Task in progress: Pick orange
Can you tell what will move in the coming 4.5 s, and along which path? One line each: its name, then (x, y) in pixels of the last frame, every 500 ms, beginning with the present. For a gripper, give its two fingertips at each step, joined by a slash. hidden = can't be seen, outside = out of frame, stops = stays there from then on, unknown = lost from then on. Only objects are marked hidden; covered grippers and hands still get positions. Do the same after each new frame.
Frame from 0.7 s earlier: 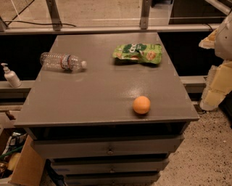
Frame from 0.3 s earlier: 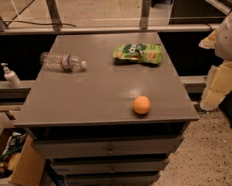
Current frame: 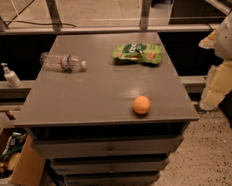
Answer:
orange: (141, 105) (141, 105) (141, 105) (141, 105) (141, 105) (141, 105) (141, 105) (142, 104) (144, 100) (145, 98)
robot gripper: (199, 45)/(204, 108) (189, 53)/(196, 112) (179, 59)/(188, 115) (168, 63)/(178, 118) (157, 67)/(169, 120) (143, 69)/(154, 120) (137, 77)/(146, 121) (135, 83)/(142, 119) (137, 86)/(141, 112) (139, 89)/(141, 107)

